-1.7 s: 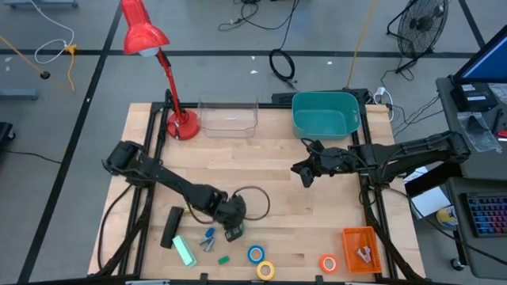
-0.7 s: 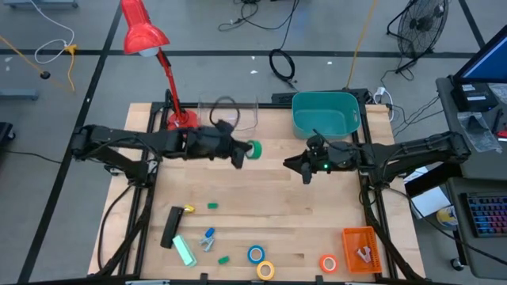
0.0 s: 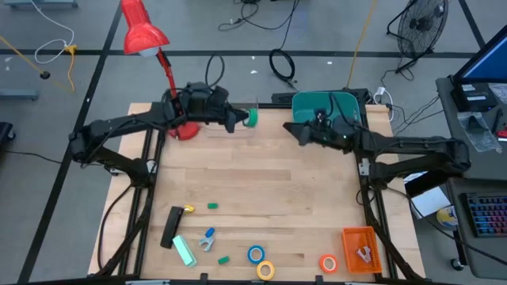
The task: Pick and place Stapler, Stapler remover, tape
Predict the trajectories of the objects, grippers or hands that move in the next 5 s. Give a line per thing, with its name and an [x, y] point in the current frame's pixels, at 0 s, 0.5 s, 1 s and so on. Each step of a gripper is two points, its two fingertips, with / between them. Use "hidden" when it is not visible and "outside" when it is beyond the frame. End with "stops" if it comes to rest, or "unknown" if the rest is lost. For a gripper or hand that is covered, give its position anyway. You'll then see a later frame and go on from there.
green tape roll: [250, 117] [252, 118] [256, 119] [260, 120] [261, 122] [261, 123] hidden hidden hidden hidden hidden
robot's left gripper: [249, 113]/[250, 114] [252, 114]/[252, 115] [261, 120]/[261, 120] [262, 112]/[262, 113] [262, 119]/[263, 119] [262, 119]/[262, 121] [235, 110]/[239, 113] [237, 119]/[240, 122] [238, 120]/[240, 124] stops
robot's right gripper: [283, 124]/[285, 123] [267, 123]/[264, 123] [267, 121]/[264, 121] [265, 124]/[263, 123] [265, 123]/[263, 122] [264, 124]/[264, 124] [287, 112]/[287, 112] [327, 110]/[328, 110] [334, 122]/[335, 122] [338, 122]/[342, 122] [328, 111]/[335, 111]

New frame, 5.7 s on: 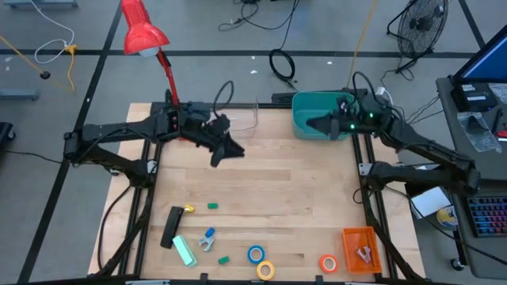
robot's left gripper: [245, 152]/[244, 157] [247, 191]/[247, 196] [247, 231]/[249, 236] [219, 216]/[223, 220] [208, 199]/[208, 206] [204, 197]/[204, 211] [206, 198]/[206, 212] [211, 199]/[212, 212] [210, 201]/[210, 213] [209, 205]/[209, 208] [217, 177]/[218, 180]
robot's right gripper: [307, 123]/[307, 121] [312, 182]/[310, 179] [320, 216]/[317, 212] [311, 229]/[309, 224] [301, 215]/[300, 211] [297, 200]/[297, 196] [294, 199]/[295, 195] [294, 199]/[295, 195] [294, 198]/[294, 194] [292, 194]/[293, 190] [292, 194]/[293, 190]

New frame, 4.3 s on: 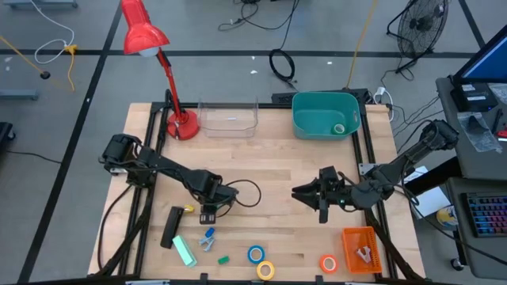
robot's left gripper: [209, 204]/[209, 210] [212, 193]/[212, 197] [228, 141]/[230, 145] [224, 118]/[226, 120] [214, 124]/[216, 127] [212, 122]/[215, 125] [208, 127]/[211, 130] [211, 126]/[214, 129] [209, 124]/[216, 131] [216, 125]/[220, 129] [221, 115]/[226, 120]

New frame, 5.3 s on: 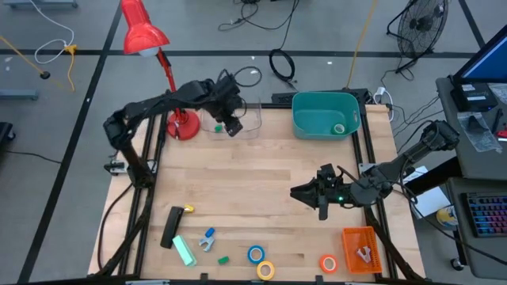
robot's left gripper: [235, 122]/[239, 129] [243, 171]/[247, 180] [229, 199]/[237, 206] [177, 213]/[188, 216] [165, 223]/[175, 225] [164, 223]/[174, 225] [161, 224]/[171, 226] [163, 223]/[173, 226] [160, 221]/[171, 224] [164, 227]/[175, 230] [167, 228]/[174, 230]
robot's right gripper: [291, 194]/[291, 191] [291, 200]/[291, 196] [296, 218]/[295, 214] [297, 220]/[296, 216] [298, 221]/[297, 217] [299, 224]/[298, 220] [298, 222]/[297, 218] [295, 217]/[294, 214] stops

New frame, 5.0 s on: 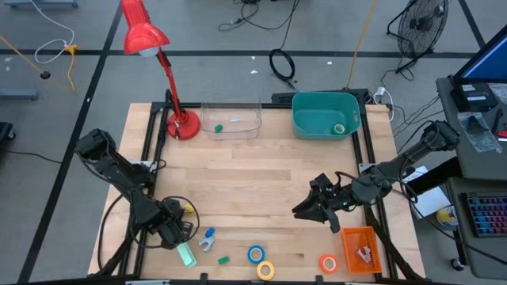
black stapler: [174, 227] [186, 204] [197, 182] [210, 152] [219, 116] [226, 109] [230, 113] [231, 118] [233, 123] stops
robot's left gripper: [167, 228]/[174, 230] [170, 214]/[177, 215] [190, 187]/[196, 188] [212, 153]/[218, 153] [218, 116]/[222, 115] [225, 106]/[230, 106] [227, 113]/[232, 116] [229, 116]/[232, 121] [230, 125]/[232, 130] stops
robot's right gripper: [295, 216]/[293, 212] [295, 217]/[293, 213] [295, 217]/[293, 213] [295, 217]/[293, 213] [291, 205]/[290, 202] [289, 200]/[288, 197] [289, 200]/[288, 198] [288, 196]/[288, 194] [288, 188]/[288, 185] [288, 185]/[288, 182] [288, 183]/[288, 181]

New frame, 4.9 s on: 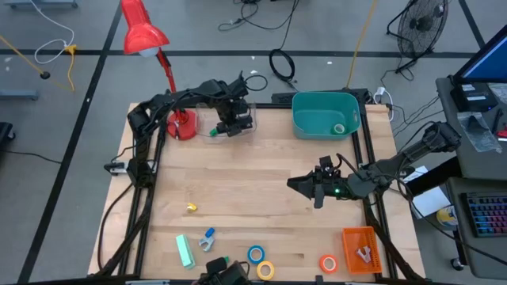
robot's left gripper: [233, 123]/[235, 128] [233, 129]/[235, 134] [230, 127]/[233, 134] [232, 110]/[238, 120] [243, 124]/[247, 131] [253, 181]/[258, 190] [257, 222]/[263, 230] [259, 235]/[265, 244] [258, 237]/[264, 245] stops
robot's right gripper: [288, 183]/[288, 181] [288, 183]/[288, 181] [288, 183]/[288, 181] [288, 183]/[288, 181] [289, 190]/[289, 188] [306, 230]/[304, 226] [329, 255]/[328, 251] [336, 271]/[336, 268] [335, 257]/[335, 255] [333, 259]/[333, 256] [330, 263]/[330, 257]

